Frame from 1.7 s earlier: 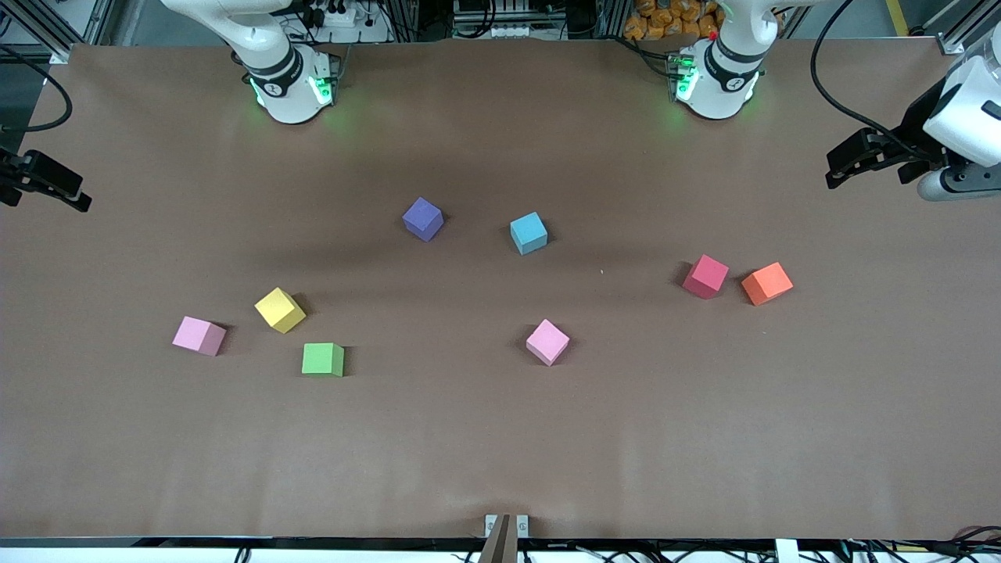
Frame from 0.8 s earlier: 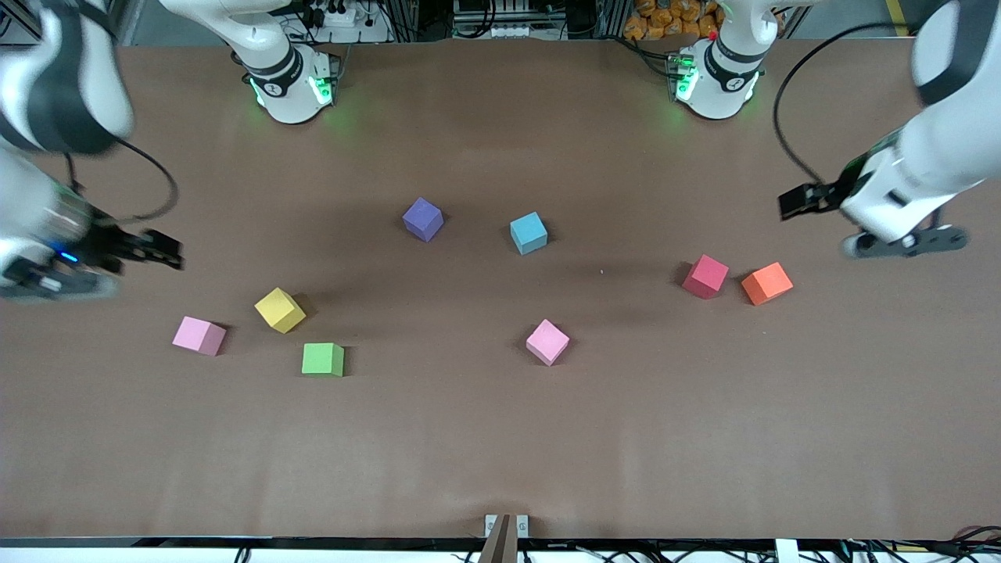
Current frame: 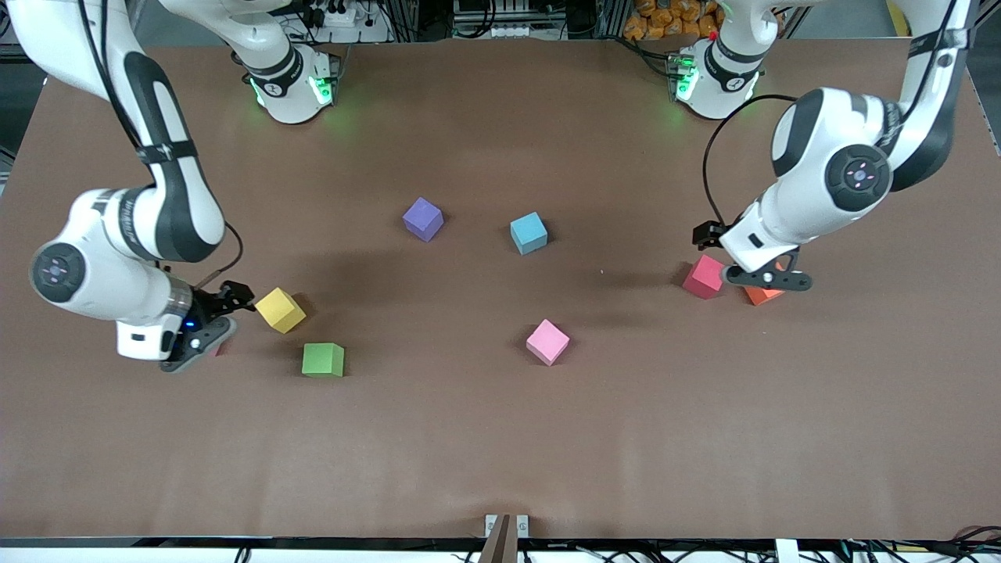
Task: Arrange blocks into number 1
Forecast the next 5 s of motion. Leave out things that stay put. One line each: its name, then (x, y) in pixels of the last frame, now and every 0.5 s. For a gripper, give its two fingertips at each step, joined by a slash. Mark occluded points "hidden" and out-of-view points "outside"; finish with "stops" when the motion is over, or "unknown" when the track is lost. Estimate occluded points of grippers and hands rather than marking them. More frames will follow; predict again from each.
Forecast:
yellow block: (280, 310) (280, 310) (280, 310) (280, 310) (281, 309) (333, 294) (414, 267) (466, 254) (475, 260) stops
robot's left gripper: (700, 247)/(749, 253) (687, 246)/(729, 265) (681, 248)/(718, 270) (691, 266)/(728, 287) (686, 268)/(722, 288) (692, 275)/(716, 288) (699, 279)/(723, 289) (705, 281)/(729, 289) (707, 283)/(732, 290) (692, 277)/(719, 281) (618, 243)/(644, 241)
robot's right gripper: (214, 336)/(252, 308) (240, 334)/(272, 304) (251, 335)/(281, 305) (262, 332)/(292, 303) (273, 323)/(292, 304) (313, 302)/(336, 290) (404, 265)/(430, 259) (457, 252)/(482, 249) (455, 263)/(488, 259) (422, 250)/(463, 237) (378, 256)/(416, 239)

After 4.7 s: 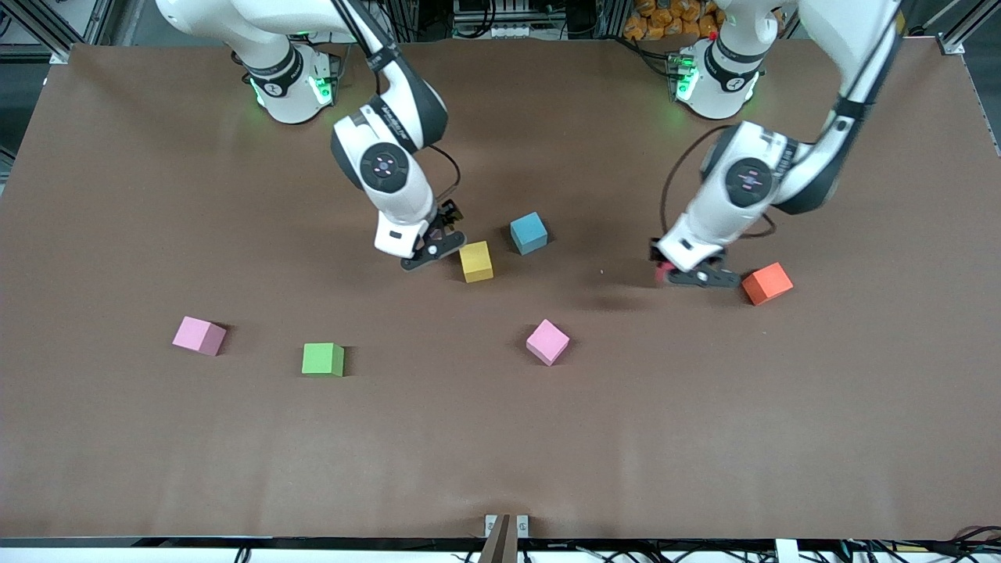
red block: (674, 266) hidden hidden hidden hidden hidden hidden hidden (483, 239) stops
green block: (322, 360) (322, 360) (322, 360) (322, 360) (322, 360) (322, 360) (322, 360) (321, 362) (341, 349) (374, 330) (400, 314)
robot's left gripper: (663, 266)/(689, 268) (580, 218)/(606, 214) (498, 178)/(524, 175) (477, 202)/(502, 200) (470, 219)/(495, 217) (471, 231)/(495, 228) (468, 233)/(492, 231) (465, 242)/(497, 240) (461, 238)/(500, 233) (474, 232)/(515, 222) (528, 254)/(567, 234)
robot's right gripper: (412, 246)/(449, 228) (330, 285)/(371, 273) (274, 341)/(317, 336) (278, 363)/(320, 362) (288, 366)/(330, 365) (295, 368)/(336, 368) (300, 366)/(340, 365) (311, 365)/(335, 365) (323, 356)/(347, 356) (360, 329)/(384, 330) (390, 312)/(414, 314)

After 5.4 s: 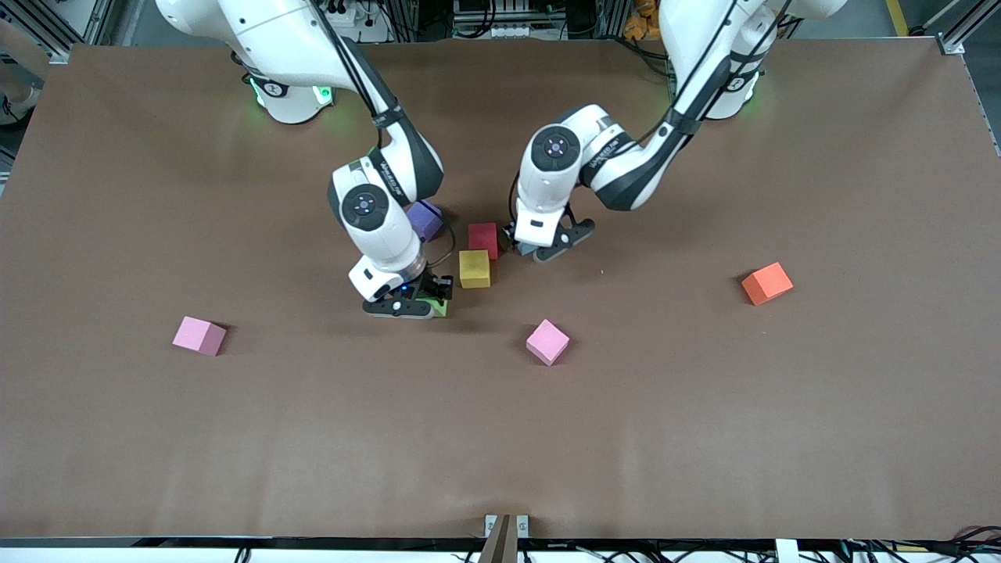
green block: (430, 300) (448, 310) (463, 307) (472, 298) stops
pink block: (199, 335) (199, 335) (199, 335) (199, 335) (199, 335) (199, 335) (199, 335) (199, 335) (199, 335) (204, 336) (243, 349)
robot's left gripper: (512, 246)/(546, 225) (513, 242)/(545, 221) (514, 244)/(547, 224) (515, 244)/(542, 229) (520, 239)/(543, 229) (508, 202)/(532, 193) (483, 181)/(508, 175) (473, 183)/(498, 182) (472, 192)/(497, 192) (474, 202)/(499, 202) (474, 211)/(499, 211)
robot's right gripper: (418, 301)/(441, 302) (433, 312)/(457, 312) (451, 309)/(474, 308) (463, 296)/(486, 297) (440, 308)/(480, 310) (356, 328)/(400, 329) (264, 329)/(303, 338) (178, 336)/(215, 348) (163, 327)/(196, 343) (171, 325)/(204, 340) (187, 330)/(210, 340)

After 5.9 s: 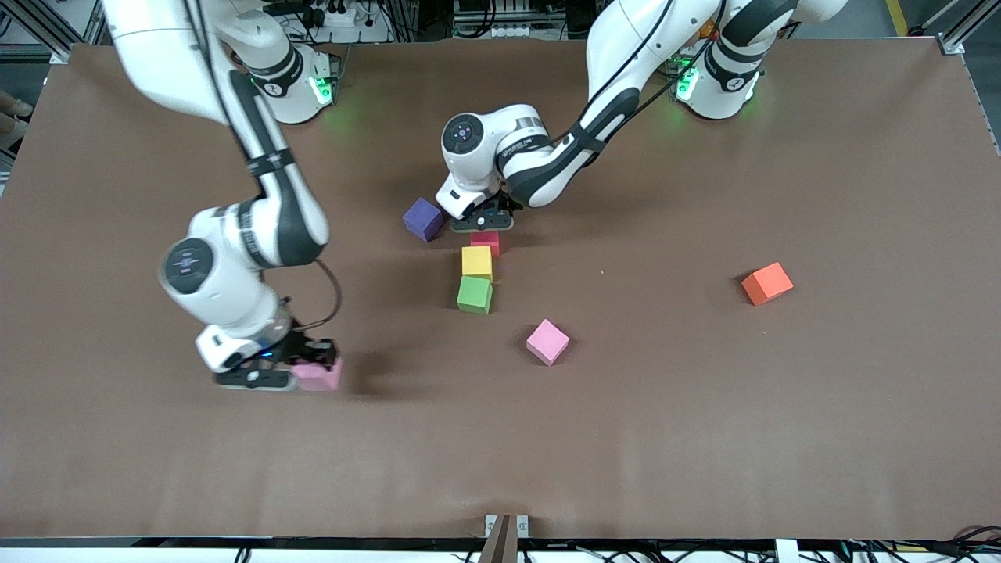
pink block: (318, 372) (359, 368) (401, 364) (438, 356) (464, 343) (472, 332) stops
robot's left gripper: (470, 214)/(508, 212) (464, 198)/(503, 194) (489, 221)/(532, 214) (621, 297)/(670, 280) (731, 314)/(781, 294) (737, 286)/(789, 270) (738, 255)/(793, 243) (756, 244)/(813, 233) (790, 227)/(853, 217) (801, 205)/(868, 200) (815, 186)/(884, 185)
robot's right gripper: (303, 366)/(329, 367) (374, 354)/(400, 356) (395, 355)/(420, 357) (423, 352)/(449, 353) (452, 336)/(477, 338) (461, 322)/(485, 324) (449, 316)/(492, 317) (343, 320)/(393, 313) (153, 306)/(213, 305) (44, 225)/(105, 233) (82, 240)/(141, 247)

